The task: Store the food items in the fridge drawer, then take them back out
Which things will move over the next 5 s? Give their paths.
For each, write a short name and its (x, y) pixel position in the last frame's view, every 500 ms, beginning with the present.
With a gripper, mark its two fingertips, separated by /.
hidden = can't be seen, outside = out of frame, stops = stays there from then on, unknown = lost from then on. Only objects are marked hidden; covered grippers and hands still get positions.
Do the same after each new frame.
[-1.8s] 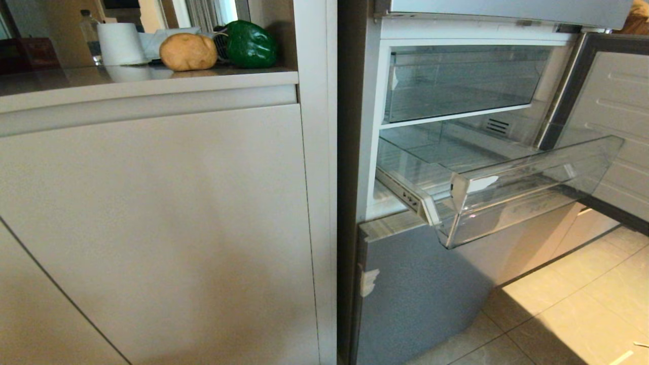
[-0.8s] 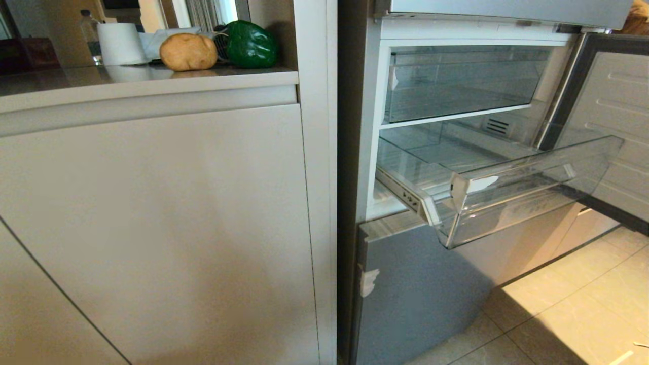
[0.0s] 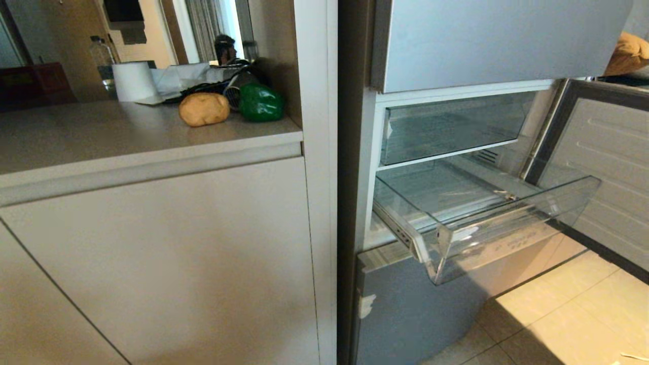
clear plastic fridge drawer: (474, 212) (466, 233) (463, 243) (460, 251) (459, 255) stops
green bell pepper: (260, 102) (266, 138) (269, 154) (271, 166) (272, 173) (274, 179) stops
robot's right gripper: outside outside outside outside outside outside outside outside (604, 266)/(605, 266) (507, 243)/(508, 243) (483, 249)/(483, 249)

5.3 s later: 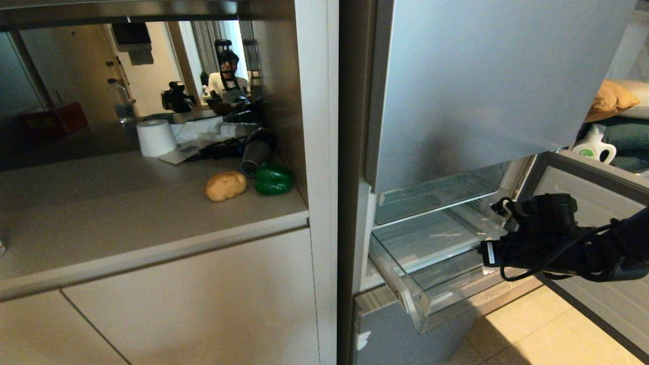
clear plastic fridge drawer: (457, 260) (458, 260) (471, 275) (474, 278) stops
robot's right gripper: (479, 248)/(479, 248) (479, 255)/(480, 255) (491, 268)/(492, 268) (501, 277)/(502, 277) (487, 249)/(488, 248) (436, 247)/(437, 246) (394, 232)/(395, 232) (466, 192)/(467, 192) outside outside outside

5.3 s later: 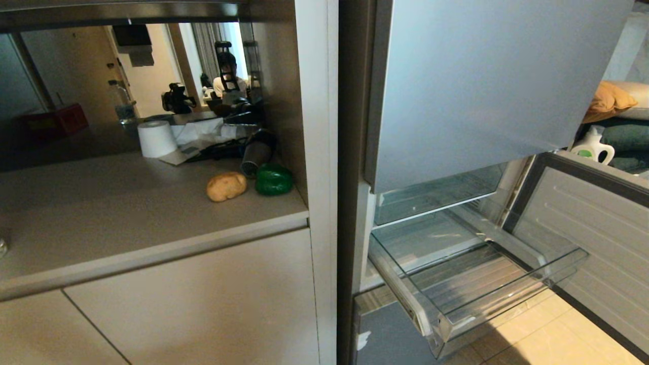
clear plastic fridge drawer: (475, 279) (475, 279) (475, 279) (475, 279) (474, 279) (546, 312) (569, 322) stops
green bell pepper: (274, 179) (274, 179) (274, 179) (274, 179) (272, 180) (339, 177) (360, 176) stops
robot's right gripper: outside outside outside outside outside outside outside outside (556, 283)/(556, 281) (386, 214)/(387, 213) (355, 158)/(356, 158)

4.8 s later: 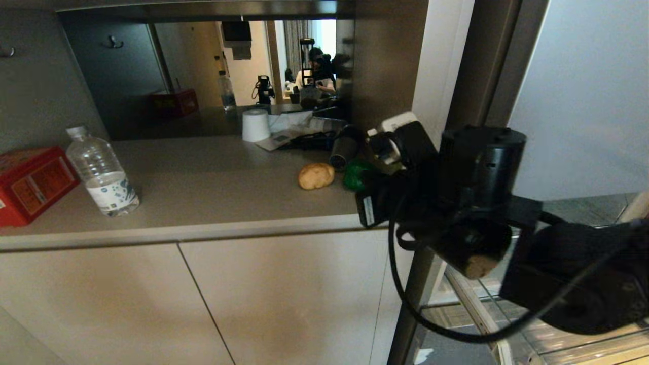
robot's right gripper: (364, 172)/(365, 171) (357, 148)/(358, 148) (348, 152)/(371, 145) (340, 161)/(376, 149) (337, 168)/(378, 155) (338, 176)/(379, 163) (342, 183)/(383, 169) (346, 183)/(381, 171) (363, 177)/(365, 177) (365, 172)/(366, 172) (355, 165)/(373, 159)

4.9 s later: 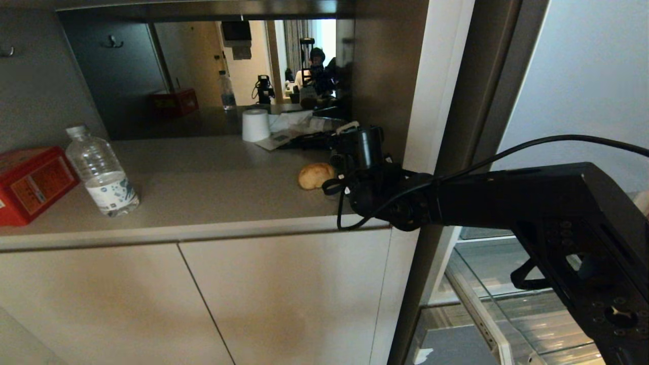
robot's right gripper: (358, 166)/(372, 161) (347, 159)/(380, 151) (346, 163)/(383, 155) (350, 170)/(388, 160) (348, 178)/(387, 169) (326, 169)/(372, 166) (323, 164)/(370, 166) (335, 179)/(381, 167) (336, 180)/(379, 164) (330, 180)/(370, 165) (331, 179)/(370, 163)

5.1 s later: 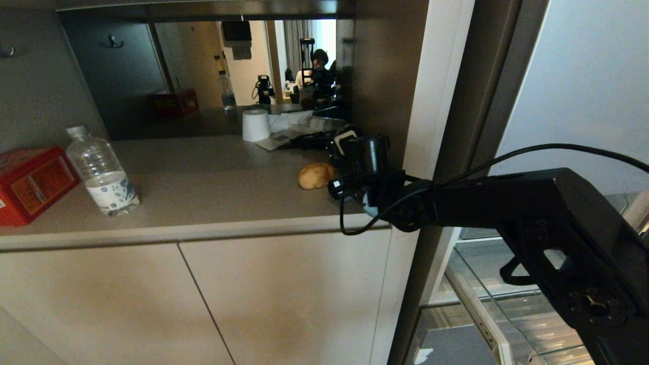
robot's right gripper: (331, 177)/(370, 162) (330, 176)/(368, 161) (307, 176)/(348, 160) (316, 160)/(360, 146) (327, 161)/(369, 151) (333, 163)/(374, 154) (337, 166)/(377, 158) (338, 167)/(378, 161) (340, 168)/(380, 162) (346, 168)/(385, 163) (349, 169)/(387, 164)

